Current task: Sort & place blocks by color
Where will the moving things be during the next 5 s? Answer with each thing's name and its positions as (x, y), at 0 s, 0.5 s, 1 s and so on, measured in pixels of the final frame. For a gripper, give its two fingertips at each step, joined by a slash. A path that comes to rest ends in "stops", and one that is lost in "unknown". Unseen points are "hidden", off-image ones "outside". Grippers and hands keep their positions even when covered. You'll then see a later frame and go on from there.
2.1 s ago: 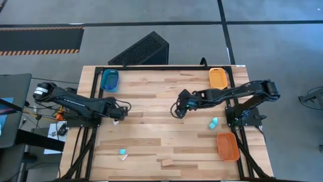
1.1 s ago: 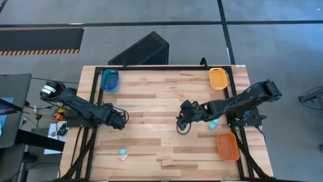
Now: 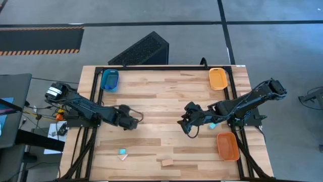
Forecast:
small wooden cube: hidden hidden (162, 101) (157, 86) (156, 80) hidden hidden hidden hidden (216, 82) (216, 82)
robot's left gripper: (128, 118)/(131, 119) (162, 110)/(163, 113) (165, 99)/(164, 102) (159, 84)/(157, 86) (158, 81)/(157, 84) (158, 70)/(158, 74) (148, 72)/(152, 76) (147, 65)/(152, 71) (145, 66)/(150, 72) (139, 67)/(145, 71) (141, 98)/(147, 103)
robot's right gripper: (177, 123)/(182, 118) (183, 118)/(184, 110) (171, 103)/(171, 92) (157, 86)/(158, 76) (155, 83)/(154, 78) (161, 70)/(162, 68) (202, 71)/(203, 70) (214, 78)/(215, 77) (217, 80)/(220, 78) (211, 77)/(218, 74) (194, 93)/(198, 90)

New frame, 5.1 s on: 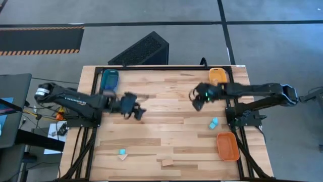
robot's left gripper: (141, 105)/(146, 110) (133, 133)/(139, 136) (126, 154)/(131, 161) (119, 154)/(127, 156) (114, 157)/(123, 158) (115, 156)/(124, 157) (118, 161)/(126, 162) (119, 160)/(125, 162) (140, 145)/(144, 151) (168, 122)/(169, 129) (173, 97)/(174, 104)
robot's right gripper: (192, 101)/(196, 97) (187, 121)/(189, 116) (193, 131)/(195, 126) (198, 134)/(201, 130) (201, 135)/(204, 131) (201, 134)/(203, 130) (201, 134)/(203, 130) (200, 135)/(203, 131) (192, 133)/(195, 130) (177, 129)/(180, 124) (172, 101)/(176, 98)

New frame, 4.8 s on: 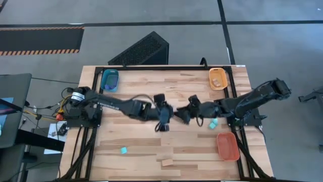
wooden triangular block: hidden (179, 84) (183, 77) hidden hidden hidden (219, 81) stops
robot's left gripper: (171, 107)/(172, 114) (177, 87)/(178, 93) (177, 75)/(178, 82) (171, 72)/(173, 79) (171, 70)/(173, 77) (169, 72)/(171, 80) (173, 94)/(174, 101) (171, 131)/(172, 140) (170, 153)/(171, 163) (170, 157)/(170, 167) (165, 154)/(165, 163)
robot's right gripper: (173, 112)/(176, 108) (172, 88)/(175, 86) (178, 76)/(180, 75) (210, 77)/(213, 77) (216, 79)/(224, 79) (207, 79)/(215, 78) (192, 97)/(198, 93) (191, 118)/(197, 113) (193, 126)/(199, 120) (198, 130)/(203, 124) (201, 133)/(206, 128)

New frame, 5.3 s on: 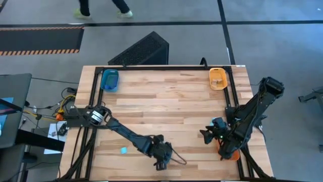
robot's left gripper: (166, 152)/(167, 155) (174, 145)/(174, 145) (177, 127)/(177, 127) (181, 123)/(180, 124) (176, 137)/(175, 145) (174, 140)/(178, 148) (176, 145)/(180, 153) (177, 155)/(177, 164) (178, 160)/(174, 169) (178, 153)/(172, 160) (179, 153)/(175, 164)
robot's right gripper: (199, 130)/(205, 126) (200, 124)/(205, 121) (201, 116)/(205, 115) (193, 113)/(196, 111) (191, 123)/(195, 121) (188, 134)/(193, 130) (192, 140)/(196, 136) (198, 147)/(201, 142) (201, 152)/(202, 147) (206, 157)/(206, 151) (203, 154)/(204, 149)

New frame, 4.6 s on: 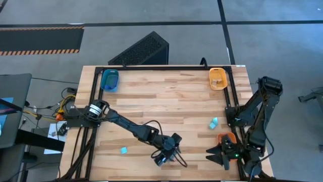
wooden rectangular block: (171, 159) (170, 161) hidden hidden hidden (184, 128) (188, 117) (190, 106) (188, 99) (187, 95) (188, 98)
robot's left gripper: (180, 153)/(174, 161) (179, 152)/(174, 166) (176, 154)/(173, 168) (175, 152)/(174, 162) (179, 141)/(180, 150) (189, 126)/(190, 136) (195, 112)/(194, 123) (194, 98)/(193, 108) (190, 87)/(188, 96) (191, 92)/(188, 102) (192, 95)/(189, 105)
robot's right gripper: (206, 157)/(206, 152) (202, 153)/(203, 148) (198, 152)/(200, 147) (197, 151)/(199, 146) (197, 144)/(200, 141) (198, 134)/(201, 132) (200, 122)/(202, 121) (195, 108)/(198, 108) (188, 98)/(189, 100) (186, 98)/(185, 100) (187, 99)/(185, 100)

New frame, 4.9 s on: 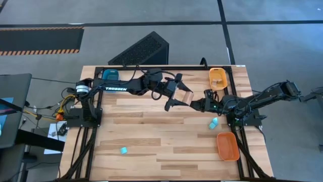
wooden rectangular block: (188, 99) (187, 95) (186, 93) (188, 95) (190, 95) (194, 87) (198, 78) hidden hidden (213, 76) (213, 76)
robot's left gripper: (192, 95)/(189, 105) (191, 88)/(189, 98) (190, 89)/(188, 98) (192, 92)/(189, 102) (193, 91)/(191, 101) (194, 87)/(191, 99) (180, 78)/(185, 89) (175, 76)/(178, 87) (169, 71)/(172, 82) (172, 76)/(176, 84) (174, 90)/(179, 96)
robot's right gripper: (187, 100)/(185, 101) (190, 96)/(188, 97) (194, 91)/(191, 91) (191, 93)/(189, 94) (186, 95)/(184, 95) (185, 92)/(184, 92) (195, 78)/(198, 79) (215, 75)/(218, 77) (210, 76)/(217, 80) (183, 91)/(187, 90) (181, 110)/(184, 107)

